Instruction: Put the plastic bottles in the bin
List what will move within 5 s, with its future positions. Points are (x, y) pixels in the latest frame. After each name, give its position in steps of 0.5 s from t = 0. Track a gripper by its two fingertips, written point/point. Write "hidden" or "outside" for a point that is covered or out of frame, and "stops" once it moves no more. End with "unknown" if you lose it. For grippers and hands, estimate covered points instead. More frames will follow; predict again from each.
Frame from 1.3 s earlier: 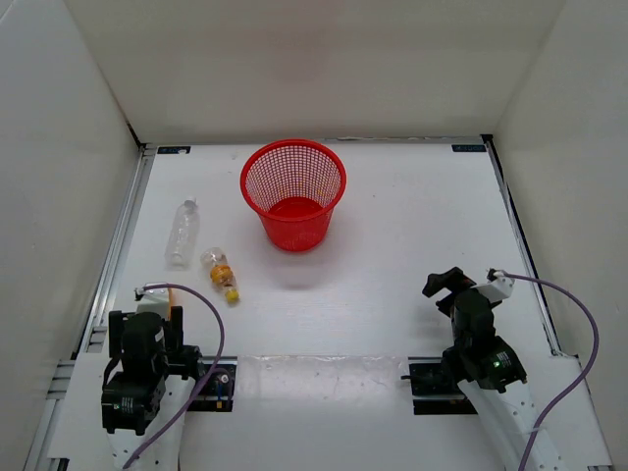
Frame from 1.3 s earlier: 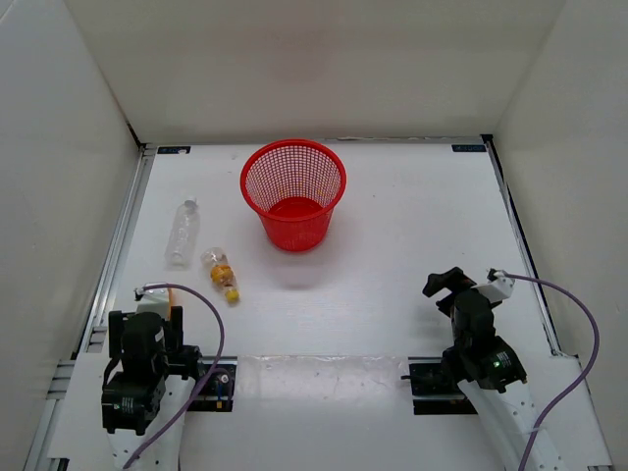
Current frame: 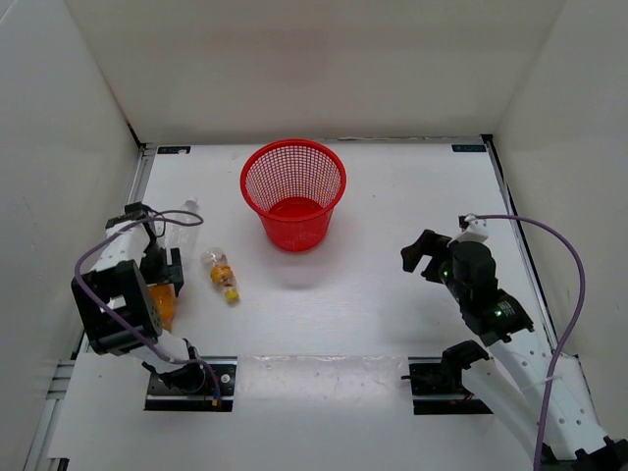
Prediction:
orange juice bottle: (162, 303) (160, 302) (135, 222) (252, 122) (287, 197) (284, 204) stops
small bottle with yellow cap and orange label: (222, 275) (222, 275) (222, 275) (222, 275) (222, 275) (222, 275) (222, 275) (219, 272) (199, 225) (262, 202) (298, 200)
robot's left gripper: (141, 300)/(175, 295) (148, 306)/(173, 300) (118, 204)/(147, 203) (255, 109)/(280, 121) (274, 144)/(302, 162) (90, 144)/(140, 143) (78, 263)/(118, 250) (89, 269)/(127, 255) (86, 266)/(126, 251) (100, 258)/(140, 250) (147, 224)/(182, 230)
robot's right gripper: (404, 249)/(436, 257) (404, 250)/(436, 257) (404, 249)/(437, 256) (396, 250)/(427, 258) (362, 260)/(394, 253) (241, 267)/(262, 236) (213, 286)/(234, 261) (221, 289)/(233, 278) (199, 248)/(215, 234) (271, 166)/(291, 161) (277, 183)/(311, 171)

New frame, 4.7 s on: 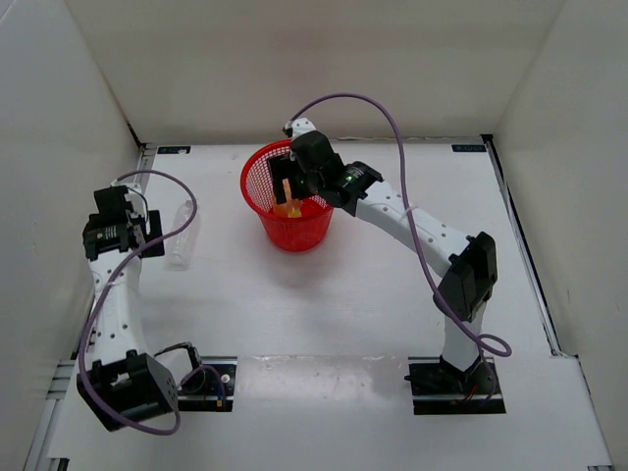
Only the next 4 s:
small bottle with yellow cap and orange label: (290, 197) (303, 202) (303, 216) (302, 221) stops
clear plastic water bottle: (182, 234) (182, 234) (182, 230) (188, 164) (259, 184) (296, 199) (299, 194) stops
robot's left gripper: (112, 254)/(151, 250) (157, 214)/(189, 222) (173, 234)/(196, 239) (173, 162)/(195, 165) (274, 156)/(291, 168) (274, 161)/(301, 182) (117, 203)/(158, 203) (128, 287)/(165, 283) (128, 293)/(166, 288)
robot's right gripper: (275, 190)/(306, 180) (286, 170)/(322, 159) (334, 161)/(375, 153) (363, 173)/(405, 170) (391, 195)/(432, 200) (399, 199)/(439, 206) (415, 230)/(452, 241) (418, 245)/(453, 258) (416, 246)/(451, 259)

